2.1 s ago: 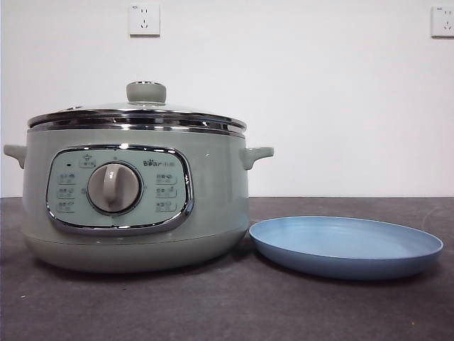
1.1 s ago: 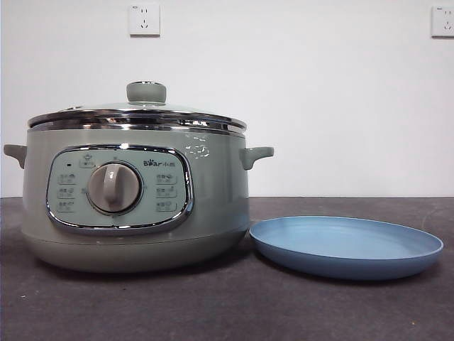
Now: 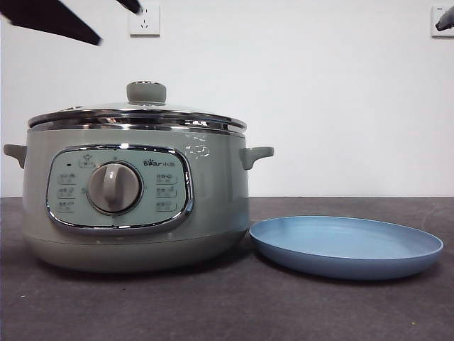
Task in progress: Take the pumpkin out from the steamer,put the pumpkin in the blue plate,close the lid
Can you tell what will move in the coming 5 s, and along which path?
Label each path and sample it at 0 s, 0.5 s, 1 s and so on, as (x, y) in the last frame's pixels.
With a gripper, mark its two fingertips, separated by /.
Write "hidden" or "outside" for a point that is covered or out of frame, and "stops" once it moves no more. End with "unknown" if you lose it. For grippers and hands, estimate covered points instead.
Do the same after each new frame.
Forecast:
glass steamer lid with knob: (138, 111) (138, 111) (137, 111) (131, 102) (79, 9) hidden hidden hidden hidden (62, 1) (66, 4)
orange toy pumpkin: hidden hidden hidden hidden hidden hidden hidden hidden (284, 77) (383, 139) (353, 227)
left gripper: (100, 43)/(140, 11) (131, 100)/(173, 89) (140, 104)/(170, 102) (137, 99)/(167, 97) outside outside outside outside outside outside outside
right gripper: (404, 0)/(437, 28) (404, 0)/(438, 28) (404, 0)/(438, 28) (395, 0)/(429, 25) (291, 0)/(331, 36) (158, 32)/(219, 76) (102, 141)/(167, 147) (140, 125)/(194, 128) (252, 73)/(308, 64) (347, 145)/(402, 117) (318, 222)/(376, 211)

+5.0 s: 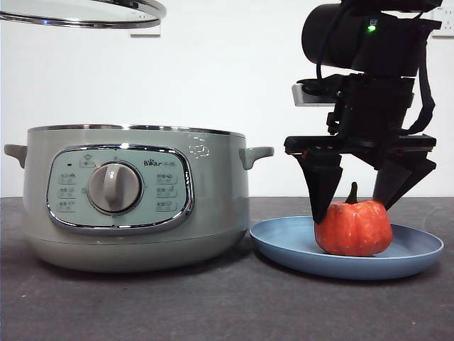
glass steamer lid with knob: (65, 4) (77, 9) (114, 81) (135, 110) (138, 114) stops
left gripper: outside outside (126, 80)/(156, 78) (138, 102)/(168, 100) outside outside (0, 60)/(10, 34) (0, 71)/(7, 45) outside outside outside
right gripper: (319, 223)/(377, 211) (302, 194)/(371, 196) (358, 33)/(396, 54) (373, 0)/(405, 24) outside outside outside outside outside outside outside

